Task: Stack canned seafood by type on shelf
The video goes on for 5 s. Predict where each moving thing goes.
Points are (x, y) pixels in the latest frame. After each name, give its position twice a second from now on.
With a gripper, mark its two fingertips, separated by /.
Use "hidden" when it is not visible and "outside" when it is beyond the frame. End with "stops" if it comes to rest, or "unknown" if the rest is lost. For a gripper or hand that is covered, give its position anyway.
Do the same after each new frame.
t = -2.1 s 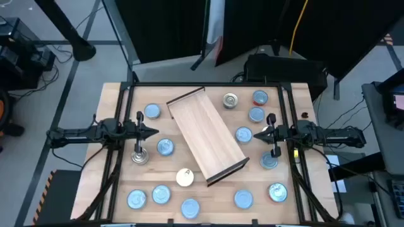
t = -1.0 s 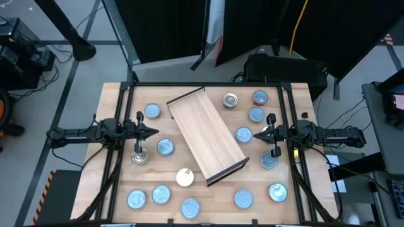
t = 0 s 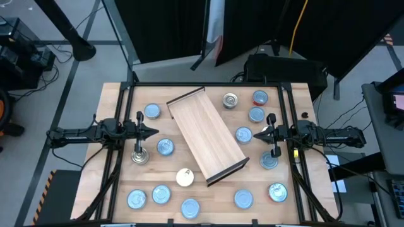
robot's left gripper: (159, 132)/(159, 132) (159, 132)/(159, 132) (159, 132)/(159, 132) (159, 132)/(159, 132) (159, 132)/(159, 132) (159, 132)/(159, 132) (159, 132)/(159, 132) (138, 97)/(138, 97) (164, 109)/(164, 109) (170, 112)/(170, 112) (165, 107)/(165, 107)
robot's right gripper: (253, 136)/(253, 136) (253, 136)/(253, 136) (253, 136)/(253, 136) (253, 136)/(253, 136) (265, 119)/(265, 119) (264, 79)/(264, 78) (243, 104)/(245, 101) (245, 101)/(248, 98) (246, 97)/(248, 94) (251, 96)/(251, 96) (261, 104)/(261, 104)

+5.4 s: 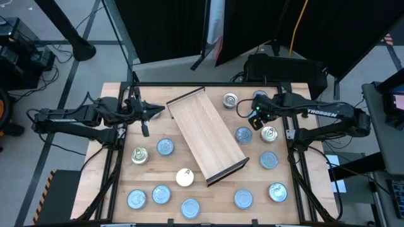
robot's right gripper: (262, 117)/(262, 117) (259, 122)/(259, 122) (257, 120)/(257, 120) (256, 120)/(256, 120) (256, 120)/(256, 120) (254, 122)/(254, 122) (257, 123)/(257, 123) stops

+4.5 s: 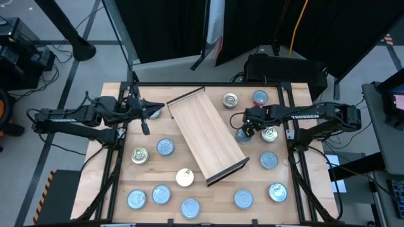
robot's left gripper: (165, 104)/(165, 104) (165, 104)/(165, 104) (165, 104)/(165, 104) (165, 104)/(165, 104) (165, 103)/(165, 103) (164, 101)/(165, 101) (163, 97)/(163, 97) (163, 97)/(163, 97) (163, 97)/(163, 97) stops
robot's right gripper: (256, 125)/(256, 125) (258, 125)/(258, 125) (258, 127)/(258, 127) (256, 136)/(256, 136) (256, 136)/(256, 136) (255, 126)/(256, 125) (260, 122)/(260, 111) (266, 128)/(265, 116) (267, 129)/(267, 120) (266, 127)/(266, 122) (248, 110)/(249, 105)

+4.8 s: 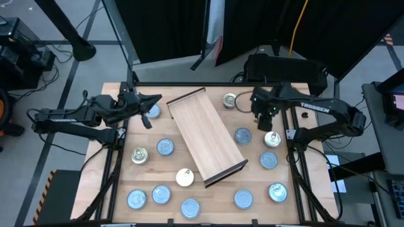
red-labelled can with silver lid: hidden (225, 100) (207, 106) (193, 110) (193, 110) (193, 110) (193, 110) (193, 109) (193, 107) stops
robot's left gripper: (162, 95)/(162, 95) (162, 94)/(162, 94) (162, 95)/(162, 96) (162, 96)/(162, 96) (162, 96)/(162, 96) (173, 107)/(173, 108) (191, 122)/(191, 123) (193, 115)/(193, 115) (188, 111)/(188, 111) (154, 93)/(154, 93) (150, 112)/(150, 112)
robot's right gripper: (261, 119)/(262, 114) (225, 99)/(226, 95) (197, 106)/(198, 103) (194, 109)/(195, 106) (195, 106)/(198, 96) (215, 111)/(219, 100) (238, 117)/(243, 110) (240, 115)/(244, 109) (243, 116)/(246, 110) (245, 116)/(248, 111) (249, 116)/(253, 111)

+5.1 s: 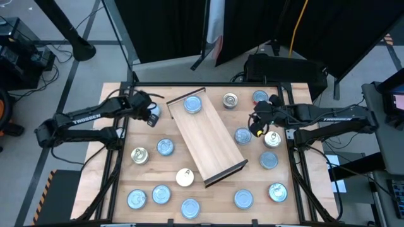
robot's left gripper: (151, 114)/(151, 114) (148, 117)/(148, 117) (150, 117)/(150, 117) (149, 120)/(149, 120) (155, 123)/(155, 123) (151, 113)/(152, 115) (151, 109)/(148, 121) (156, 108)/(148, 117) (156, 110)/(149, 116) (153, 109)/(149, 113) (153, 106)/(151, 112)

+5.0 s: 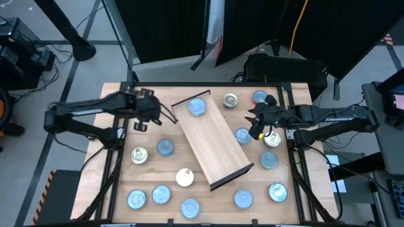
green-labelled can with silver lid: hidden (163, 94) (184, 103) (188, 108) (192, 109) (193, 108) (197, 97) (197, 102) stops
robot's left gripper: (153, 106)/(151, 112) (162, 86)/(164, 94) (183, 94)/(183, 101) (188, 100)/(189, 105) (191, 100)/(192, 104) (187, 91)/(192, 99) (158, 72)/(166, 83) (165, 88)/(173, 101) stops
robot's right gripper: (245, 117)/(247, 112) (221, 129)/(220, 121) (199, 122)/(202, 124) (195, 112)/(195, 116) (195, 110)/(195, 113) (195, 109)/(195, 111) (199, 100)/(199, 97) (199, 105)/(198, 102) (199, 109)/(198, 103) (199, 114)/(198, 104) (199, 113)/(198, 103)

